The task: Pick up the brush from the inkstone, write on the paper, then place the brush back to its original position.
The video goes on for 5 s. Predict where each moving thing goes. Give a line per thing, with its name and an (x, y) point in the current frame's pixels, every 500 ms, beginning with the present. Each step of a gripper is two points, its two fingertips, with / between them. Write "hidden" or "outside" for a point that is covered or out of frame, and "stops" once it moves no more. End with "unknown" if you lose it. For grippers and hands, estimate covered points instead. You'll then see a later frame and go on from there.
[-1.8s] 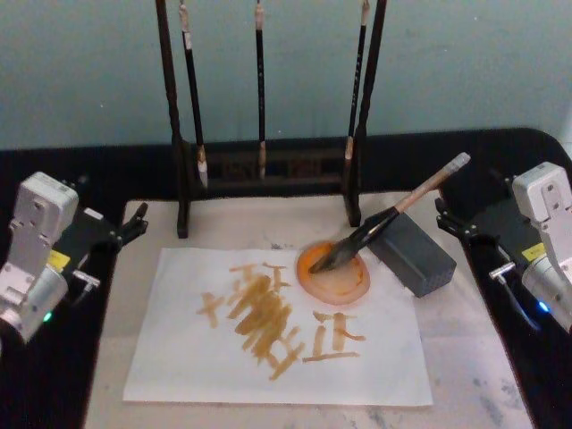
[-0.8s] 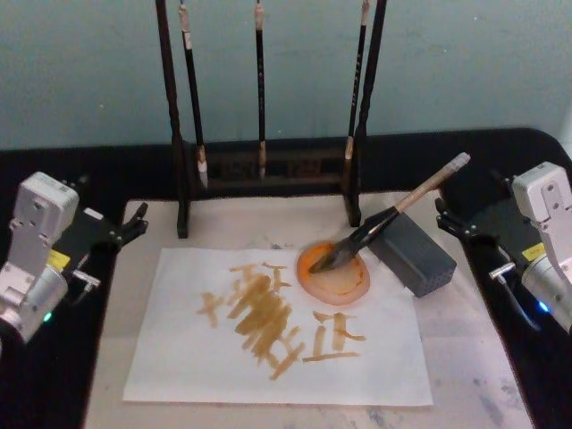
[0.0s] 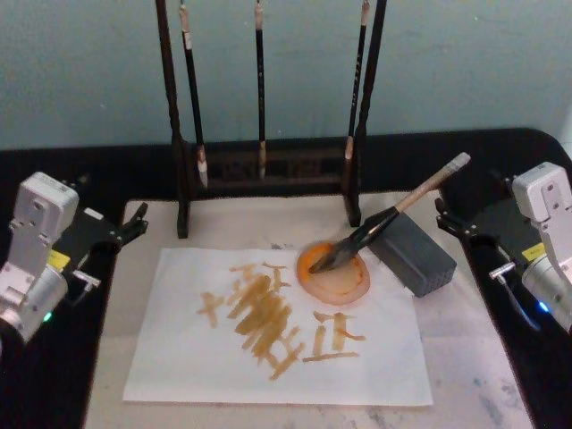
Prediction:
robot's right gripper: (438, 199)/(490, 169) (438, 199)/(490, 169) (438, 199)/(490, 169) (438, 201)/(490, 173) (434, 207)/(484, 194) (427, 192)/(468, 201) (418, 178)/(452, 195) (407, 171)/(439, 190) (405, 172)/(436, 190) (408, 173)/(433, 187) (417, 178)/(426, 184)

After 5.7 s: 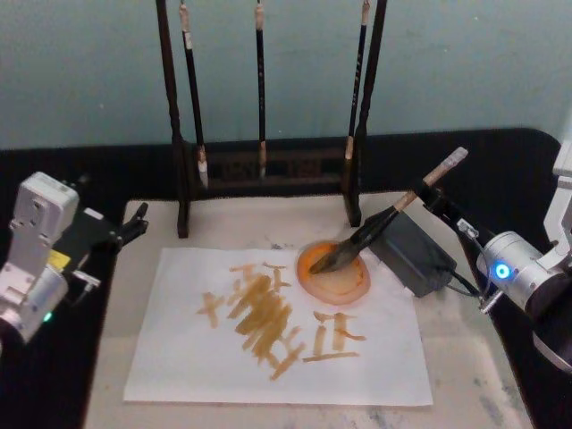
large calligraphy brush: (384, 216) (387, 206) (382, 186) (346, 172) (308, 180) (276, 203) (262, 219) (259, 227) (259, 232) (262, 236) (273, 237)
robot's right gripper: (419, 180)/(425, 183) (418, 165)/(424, 168) (408, 142)/(414, 144) (367, 120)/(375, 118) (308, 141)/(317, 135) (268, 176)/(276, 167) (251, 196)/(259, 186) (249, 201)/(256, 191) (250, 207)/(257, 197) (252, 211)/(260, 201) (262, 212)/(269, 202)

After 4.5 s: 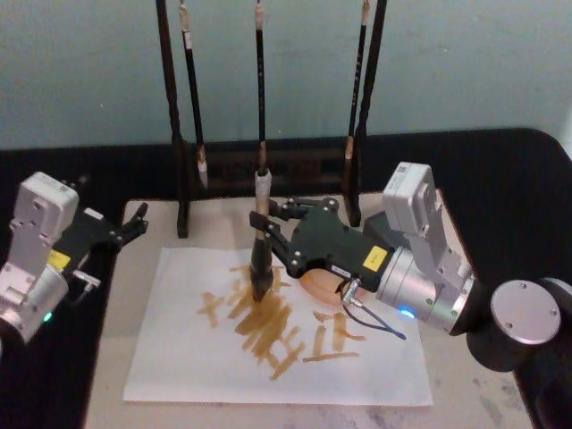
large calligraphy brush: (262, 236) (273, 237) (282, 234) (287, 232) (292, 232) (295, 232) (302, 217) (324, 194) (355, 188) (385, 183) (388, 195)
robot's right gripper: (252, 211)/(260, 201) (262, 212)/(269, 202) (272, 210)/(279, 200) (277, 209)/(285, 199) (282, 209)/(290, 199) (285, 210)/(292, 200) (286, 202)/(293, 192) (333, 147)/(342, 139) (406, 123)/(413, 122) (424, 136)/(430, 138) (424, 155)/(428, 159)

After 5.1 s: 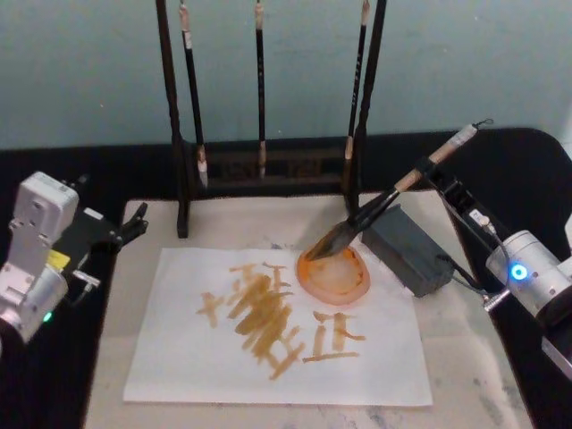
large calligraphy brush: (387, 198) (386, 206) (385, 213) (384, 215) stops
robot's right gripper: (424, 158)/(428, 162) (424, 170)/(427, 175) (422, 179)/(426, 184) (422, 183)/(425, 188) (422, 182)/(426, 187) (418, 176)/(427, 190) (414, 171)/(432, 196) (414, 170)/(432, 197) (429, 183)/(448, 210) (439, 198)/(467, 219) (410, 189)/(458, 189)

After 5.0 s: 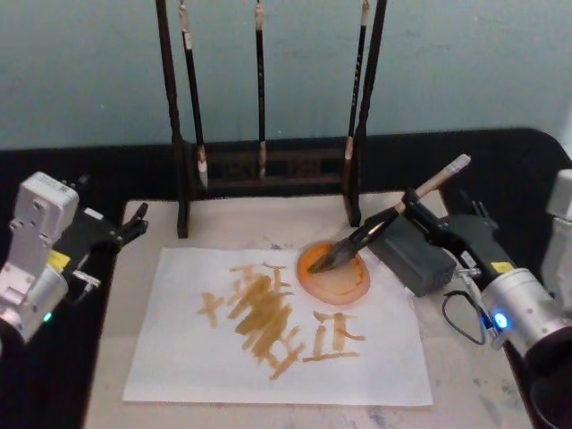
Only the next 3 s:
robot's right gripper: (410, 189)/(458, 189) (388, 200)/(444, 180) (384, 204)/(440, 180) stops

